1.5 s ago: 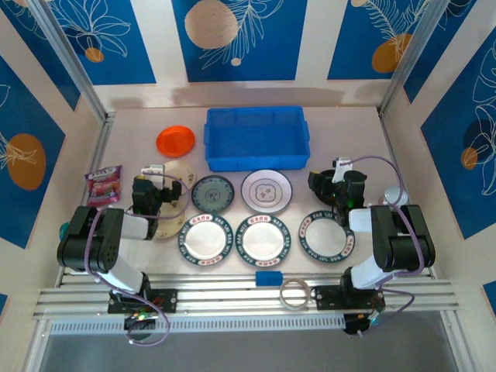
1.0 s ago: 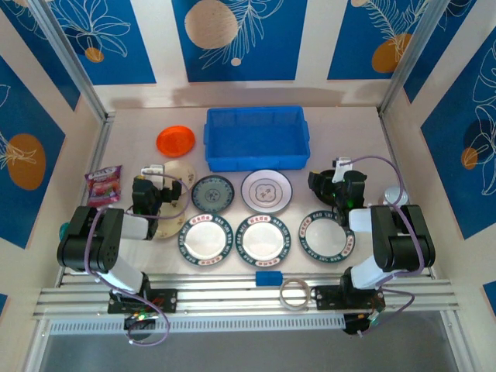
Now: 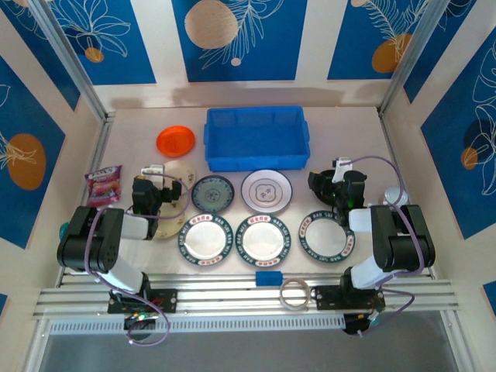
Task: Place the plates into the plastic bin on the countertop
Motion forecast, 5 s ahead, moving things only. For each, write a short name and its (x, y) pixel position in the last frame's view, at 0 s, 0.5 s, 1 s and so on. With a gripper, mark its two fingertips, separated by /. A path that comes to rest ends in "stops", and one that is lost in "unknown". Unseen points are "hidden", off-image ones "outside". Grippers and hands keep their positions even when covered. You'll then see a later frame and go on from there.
robot's left gripper: (147, 177)/(174, 178) (147, 177)/(174, 178) (142, 175)/(169, 175) (118, 144)/(148, 136) (134, 134)/(158, 126) (143, 134)/(153, 127) (148, 142)/(155, 137) (152, 146)/(157, 141) (155, 151)/(160, 147) stops
robot's right gripper: (315, 172)/(340, 172) (315, 172)/(340, 172) (314, 172)/(339, 172) (309, 145)/(337, 147) (266, 135)/(292, 134) (255, 132)/(278, 133) (256, 135)/(279, 137) stops

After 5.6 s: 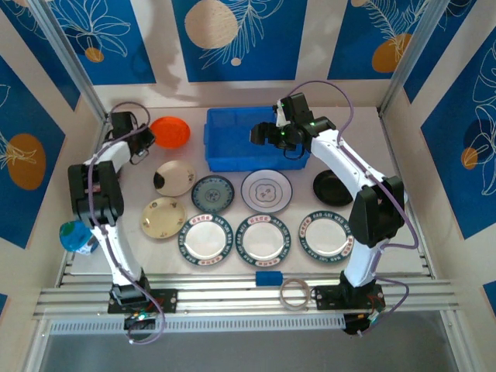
orange plate: (170, 133) (205, 124) (238, 114) (246, 118) (243, 123) (233, 137) (232, 141) stops
robot's left gripper: (153, 139)/(154, 138) (178, 121)/(179, 121) (217, 112)/(217, 112) (212, 126)/(224, 120) (184, 137)/(209, 132) (182, 151)/(207, 146) (182, 153)/(207, 148) (182, 153)/(207, 149) (183, 154)/(208, 149) (198, 164)/(222, 162) (246, 194)/(263, 199)
robot's right gripper: (255, 138)/(276, 142) (253, 125)/(268, 130) (256, 120)/(266, 125) (263, 124)/(264, 124) (259, 126)/(260, 126) (248, 140)/(249, 140) (246, 145)/(246, 145) (245, 144)/(249, 147) (249, 139)/(257, 143) (261, 109)/(270, 112) (288, 154)/(296, 158)

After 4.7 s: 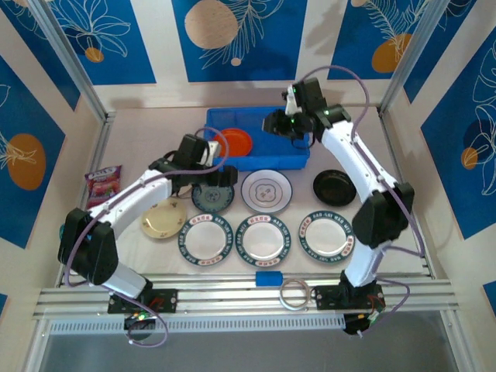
white plate with green lettered rim: (326, 236) (326, 236) (326, 236) (327, 237) (328, 237) (328, 237) (328, 234) (327, 229) (301, 194) (276, 155) (275, 142)
robot's left gripper: (212, 177)/(234, 178) (268, 198)/(285, 204) (299, 208)/(310, 213) (297, 219)/(308, 223) (301, 221)/(310, 224) (304, 225)/(309, 227) (308, 227)/(310, 228) (310, 224)/(310, 224) (284, 185)/(285, 185) (249, 150)/(249, 149) (252, 143)/(252, 143)
robot's right gripper: (267, 128)/(276, 130) (304, 152)/(312, 157) (325, 143)/(331, 149) (323, 146)/(329, 152) (323, 148)/(328, 154) (324, 149)/(329, 155) (324, 149)/(329, 155) (329, 145)/(334, 151) (336, 125)/(344, 133) (313, 129)/(321, 136) (298, 130)/(306, 135)

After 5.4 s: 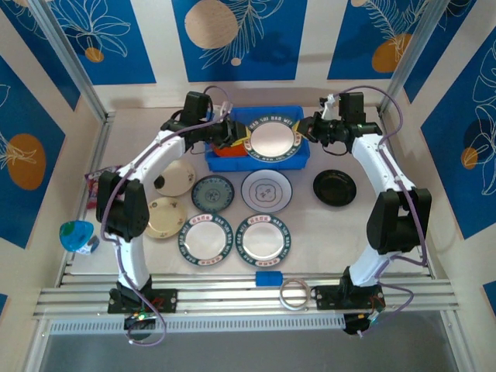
robot's left gripper: (248, 139)/(250, 137) (252, 132)/(252, 132) (251, 130)/(252, 129) (251, 132)/(252, 132) (253, 136)/(253, 135) (256, 136)/(256, 136) (257, 143)/(262, 140) (254, 144)/(266, 137) (251, 137)/(265, 130) (235, 127)/(260, 124) (233, 152)/(257, 149)
robot's right gripper: (295, 129)/(296, 130) (295, 127)/(299, 132) (318, 121)/(324, 130) (318, 123)/(325, 131) (318, 124)/(324, 132) (317, 125)/(323, 132) (316, 125)/(322, 132) (314, 127)/(320, 134) (315, 128)/(321, 135) (320, 160)/(326, 167) (328, 188)/(334, 196)

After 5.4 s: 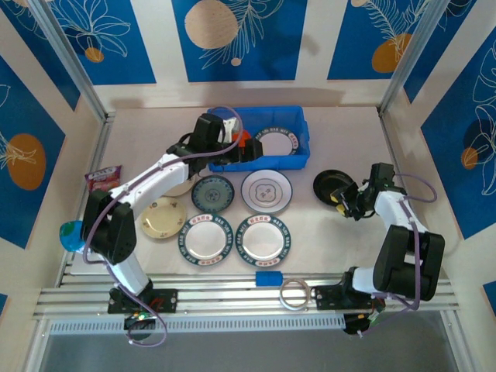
black plate: (335, 188) (335, 188) (335, 188) (334, 187) (334, 182) (336, 171) (326, 149) (274, 147) (270, 145) (263, 136) (255, 125)
robot's left gripper: (240, 155)/(261, 151) (242, 151)/(261, 146) (243, 154)/(261, 148) (245, 154)/(261, 148) (245, 155)/(262, 149) (245, 156)/(261, 150) (247, 156)/(261, 151) (253, 153)/(258, 151) (253, 149)/(254, 149) (243, 153)/(250, 148) (209, 154)/(226, 149)
robot's right gripper: (334, 199)/(338, 207) (340, 205)/(344, 212) (341, 203)/(344, 210) (342, 203)/(345, 208) (342, 198)/(343, 199) (350, 186)/(351, 187) (333, 159)/(333, 160) (292, 156)/(292, 156) (289, 145)/(293, 148) (284, 141)/(285, 141) (276, 124)/(276, 125)

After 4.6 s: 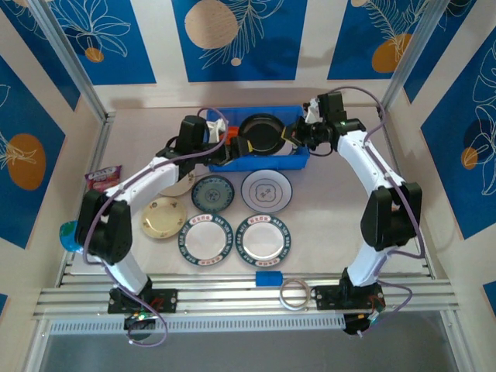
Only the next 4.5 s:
black plate: (262, 134) (253, 124) (240, 131) (236, 136) (234, 141) stops
robot's left gripper: (237, 155)/(250, 148) (207, 159)/(223, 153) (196, 177)/(213, 171) (198, 176)/(214, 170) (198, 177)/(214, 170) (199, 177)/(215, 170) (199, 178)/(216, 171) (200, 176)/(217, 169) (208, 175)/(225, 169) (215, 169)/(231, 164)
robot's right gripper: (284, 137)/(284, 137) (274, 127)/(274, 127) (258, 131)/(259, 131) (253, 138)/(253, 139) (248, 138)/(253, 140) (246, 139)/(253, 141) (245, 137)/(255, 140) (249, 130)/(259, 133) (266, 140)/(277, 141) (277, 173)/(287, 176)

